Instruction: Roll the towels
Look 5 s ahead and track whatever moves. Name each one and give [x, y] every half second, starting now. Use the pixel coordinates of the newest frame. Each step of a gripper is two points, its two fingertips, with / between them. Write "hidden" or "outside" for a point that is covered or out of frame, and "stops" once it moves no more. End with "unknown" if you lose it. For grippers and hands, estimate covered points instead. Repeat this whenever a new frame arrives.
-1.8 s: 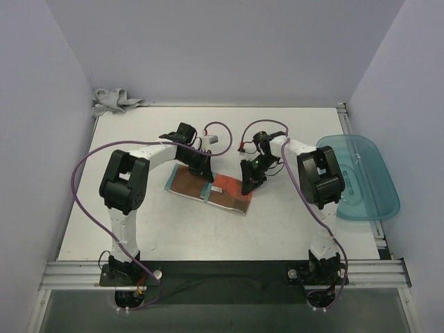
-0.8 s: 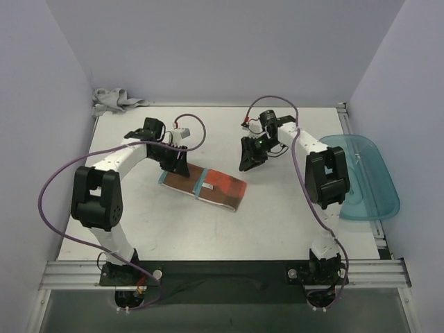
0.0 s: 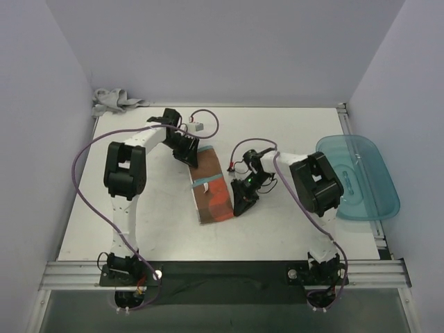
brown and orange towel: [210, 185] [210, 184] [210, 183] [209, 183] [210, 192] [212, 198] [211, 195] [211, 194] [213, 195] stops
robot's left gripper: [192, 165]/[197, 167] [187, 155]/[195, 162] [204, 213]/[205, 227] [209, 215]/[208, 220] [207, 228]/[207, 228] [209, 229]/[209, 229] [205, 200]/[205, 200] [204, 197]/[204, 197] [207, 198]/[207, 198] [207, 198]/[208, 200] [205, 193]/[207, 200]
robot's right gripper: [235, 214]/[237, 214] [232, 175]/[237, 175] [210, 187]/[214, 188] [210, 194]/[213, 195] [208, 181]/[212, 181] [210, 194]/[212, 195] [209, 199]/[211, 199] [210, 199]/[212, 200] [219, 177]/[224, 178] [225, 189]/[228, 191] [220, 197]/[221, 198]

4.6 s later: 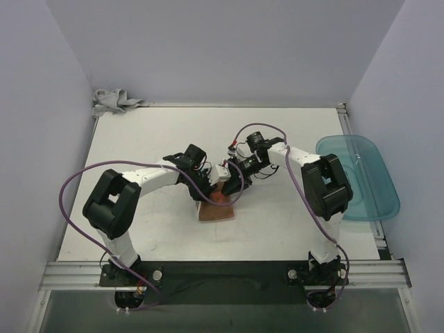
robot's left gripper: [207, 197]/[208, 200] [204, 191]/[207, 201] [189, 181]/[193, 192] [205, 181]/[206, 201] [216, 205]/[215, 224] [220, 211]/[220, 215] [217, 215]/[217, 217] [216, 213]/[216, 215] [215, 214]/[215, 214] [212, 215]/[213, 215] [211, 215]/[211, 215]
robot's right gripper: [222, 192]/[225, 194] [221, 201]/[222, 202] [223, 200]/[224, 201] [220, 186]/[222, 187] [218, 203]/[219, 204] [217, 201]/[219, 202] [258, 141]/[264, 142] [278, 158]/[296, 144] [258, 211]/[264, 192] [224, 221]/[225, 201] [217, 218]/[217, 205]

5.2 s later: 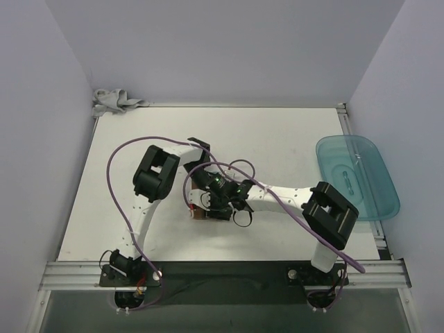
robot's left gripper: [211, 215]/[211, 215] [200, 205]/[201, 205] [166, 181]/[169, 182] [167, 195]/[171, 209] [201, 203]/[198, 220] [208, 210]/[206, 217] [212, 214]/[212, 217] [207, 213]/[208, 215] [207, 211]/[207, 211] [205, 213]/[206, 213] [202, 212]/[204, 212]
robot's right gripper: [217, 216]/[217, 208] [215, 213]/[215, 210] [217, 215]/[217, 212] [214, 212]/[215, 211] [215, 213]/[216, 213] [217, 212]/[218, 213] [222, 206]/[226, 206] [246, 180]/[252, 175] [238, 206]/[243, 190] [216, 219]/[217, 201] [212, 213]/[212, 211]

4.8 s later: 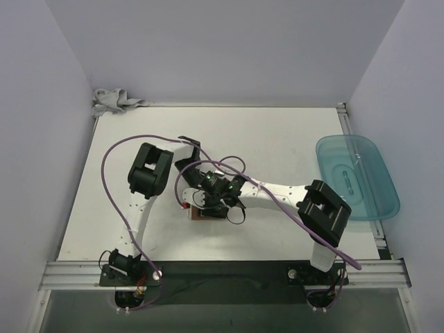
brown and orange towel: [207, 203] [201, 203] [199, 205] [201, 209] [205, 214] [205, 215] [205, 214] [203, 215] [201, 215] stops
robot's left gripper: [204, 213]/[205, 212] [193, 206]/[196, 205] [151, 168]/[156, 170] [166, 184]/[170, 201] [199, 207]/[195, 227] [202, 221]/[202, 224] [201, 218]/[201, 222] [202, 217]/[202, 219] [199, 221]/[199, 222] [198, 221]/[199, 222] [196, 218]/[197, 219]
robot's right gripper: [214, 215]/[214, 207] [207, 212]/[207, 210] [208, 213]/[208, 210] [207, 216]/[207, 215] [211, 222]/[212, 222] [212, 220]/[214, 220] [225, 199]/[230, 199] [243, 189]/[248, 185] [224, 214]/[228, 197] [210, 223]/[211, 210] [209, 219]/[210, 216]

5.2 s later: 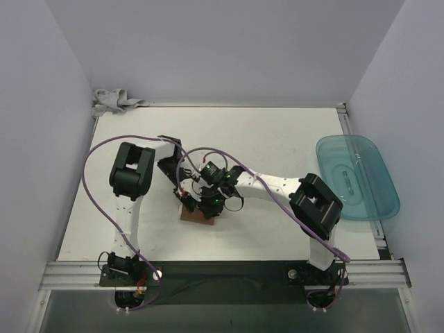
brown and orange towel: [198, 213] [199, 213] [201, 211] [203, 209] [203, 209] [203, 208] [203, 208] [207, 205] [212, 200] [232, 189] [293, 158]
robot's left gripper: [192, 209]/[193, 210] [167, 193]/[170, 194] [176, 197]/[182, 195] [183, 204]/[188, 201] [189, 206]/[190, 205] [190, 205]/[190, 205] [190, 204]/[190, 203] [190, 204]/[190, 203] [189, 203]/[191, 201] [170, 193]/[178, 183] [172, 167]/[183, 168]
robot's right gripper: [207, 217]/[207, 214] [209, 216]/[210, 213] [210, 214]/[211, 212] [212, 210]/[213, 210] [212, 210]/[214, 209] [221, 197]/[230, 186] [209, 217]/[216, 192] [208, 218]/[210, 197] [208, 209]/[209, 201] [223, 199]/[228, 194] [276, 161]/[284, 159]

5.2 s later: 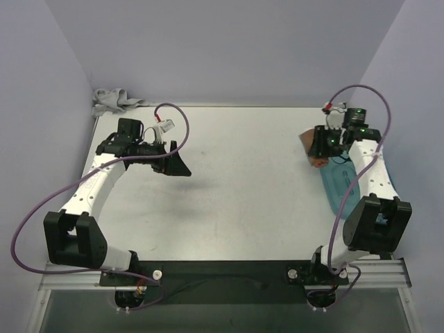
brown and orange towel: [314, 148] [351, 158] [356, 161] [352, 162] [342, 162] [336, 164] [332, 165] stops
robot's left gripper: [180, 170]/[191, 173] [180, 172]/[191, 173] [179, 173]/[191, 173] [179, 173]/[191, 173] [179, 174]/[191, 174] [179, 174]/[191, 174] [179, 174]/[192, 174] [179, 174]/[191, 174] [149, 138]/[166, 141] [119, 100]/[138, 110] [120, 100]/[133, 114]
robot's right gripper: [309, 154]/[317, 154] [346, 164]/[355, 164] [355, 166]/[364, 165] [350, 168]/[359, 167] [339, 168]/[347, 168] [329, 169]/[337, 169] [323, 171]/[339, 170] [324, 170]/[347, 168] [336, 158]/[364, 155] [319, 139]/[346, 131] [285, 150]/[307, 138]

